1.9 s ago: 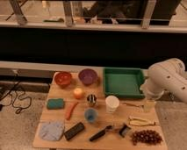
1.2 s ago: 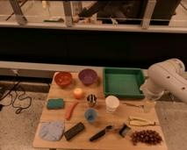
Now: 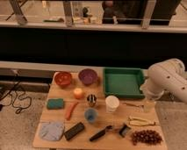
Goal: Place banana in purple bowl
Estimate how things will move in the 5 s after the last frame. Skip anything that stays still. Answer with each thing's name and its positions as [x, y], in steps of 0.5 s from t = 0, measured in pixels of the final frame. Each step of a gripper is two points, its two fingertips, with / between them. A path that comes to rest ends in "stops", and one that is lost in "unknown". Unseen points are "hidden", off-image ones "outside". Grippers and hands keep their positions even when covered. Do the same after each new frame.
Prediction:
robot's right gripper: [146, 110]/[141, 89] [147, 110]/[141, 89] [146, 110]/[141, 89] [147, 110]/[141, 89] [147, 110]/[141, 89] [147, 110]/[141, 89] [147, 111]/[142, 90] [147, 114]/[142, 93] [148, 118]/[143, 96] [148, 120]/[143, 98] [148, 123]/[142, 101]

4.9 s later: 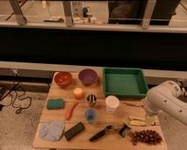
robot's right gripper: [148, 122]/[143, 101] [148, 124]/[142, 103] [147, 126]/[141, 105] [145, 126]/[139, 105] [145, 125]/[138, 105] [147, 125]/[141, 105] [148, 127]/[142, 107] [146, 128]/[140, 109] [145, 127]/[139, 108] [144, 123]/[140, 111] [144, 120]/[142, 115]

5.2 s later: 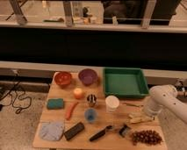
yellow banana peel: [141, 118] [139, 116] [139, 116] [139, 116] [134, 115] [132, 111] [129, 107] [126, 105] [121, 103] [105, 97] [97, 92]
robot's right gripper: [144, 120]/[142, 115] [142, 118]/[140, 113] [142, 118]/[140, 113] [142, 118]/[140, 113] [138, 118]/[136, 112] [137, 114]/[135, 107] [129, 108]/[127, 102] [129, 108]/[127, 102] [126, 108]/[124, 102] [109, 101]/[106, 95] [100, 91]/[97, 86]

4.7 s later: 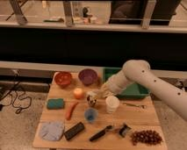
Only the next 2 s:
yellow banana peel: [98, 94] [97, 91] [95, 89] [89, 84] [88, 81]
robot's right gripper: [103, 96]/[101, 90] [99, 91]/[97, 85] [100, 91]/[97, 85] [92, 85]/[90, 80] [91, 82]/[89, 77]

